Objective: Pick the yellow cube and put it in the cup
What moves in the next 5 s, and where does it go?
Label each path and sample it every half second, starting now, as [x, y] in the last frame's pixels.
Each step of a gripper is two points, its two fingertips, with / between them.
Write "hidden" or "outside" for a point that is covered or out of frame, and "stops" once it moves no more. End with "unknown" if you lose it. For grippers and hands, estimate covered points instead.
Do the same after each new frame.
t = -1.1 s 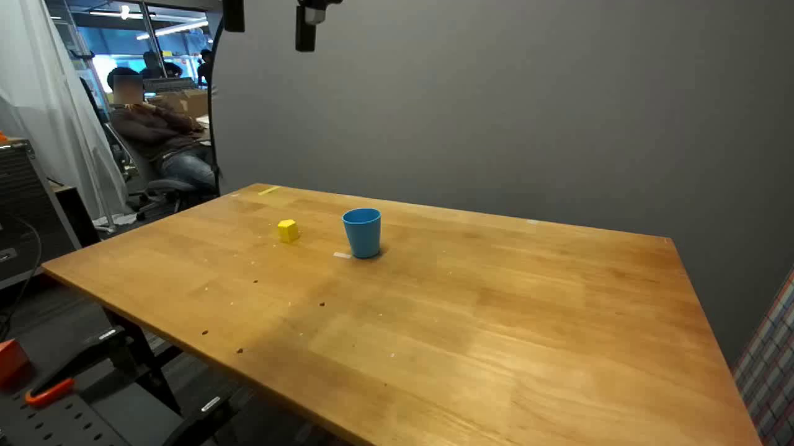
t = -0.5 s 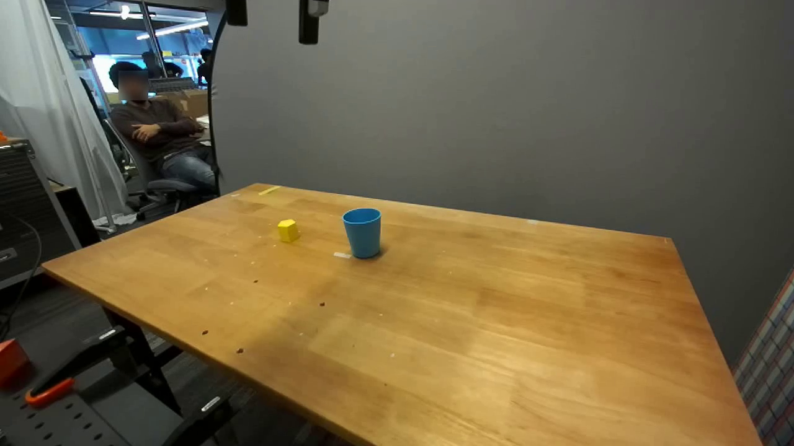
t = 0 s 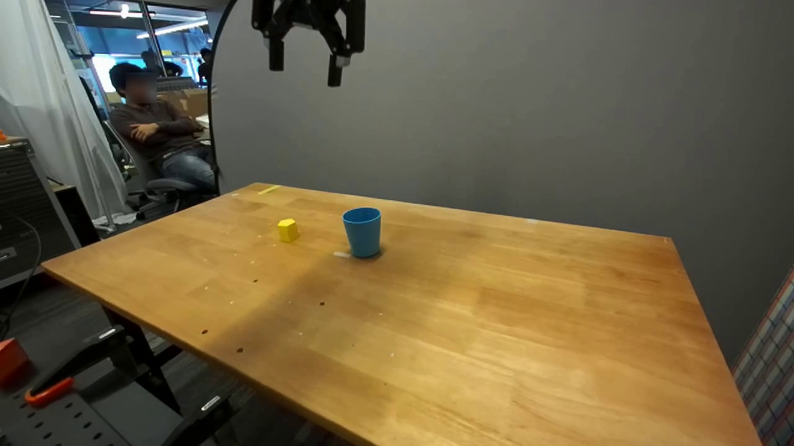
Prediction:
yellow cube: [288, 230] [288, 230] [288, 230] [288, 230] [288, 230] [290, 230] [293, 230] [329, 204] [373, 175] [379, 183] [375, 188]
gripper: [333, 88]/[280, 75] [324, 152]/[282, 141] [301, 187]/[264, 177] [298, 210]/[263, 203] [314, 222]/[283, 218] [313, 231]/[284, 227] [305, 237]/[285, 234] [326, 208]/[314, 206] [392, 173]/[381, 170] [386, 190]/[377, 186] [383, 192]/[376, 187]

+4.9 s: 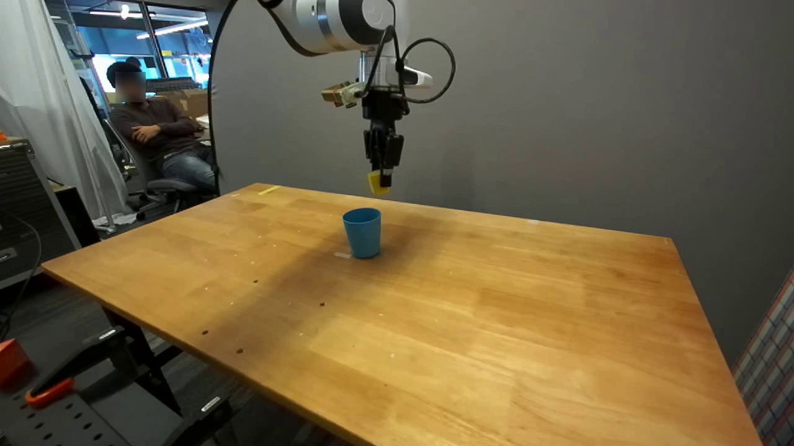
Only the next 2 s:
yellow cube: [378, 183] [365, 199] [354, 209] hidden hidden
gripper: [386, 188]/[378, 184] [372, 207]/[365, 202] [359, 214]/[352, 209] [370, 186]/[351, 178] [371, 112]/[335, 109]

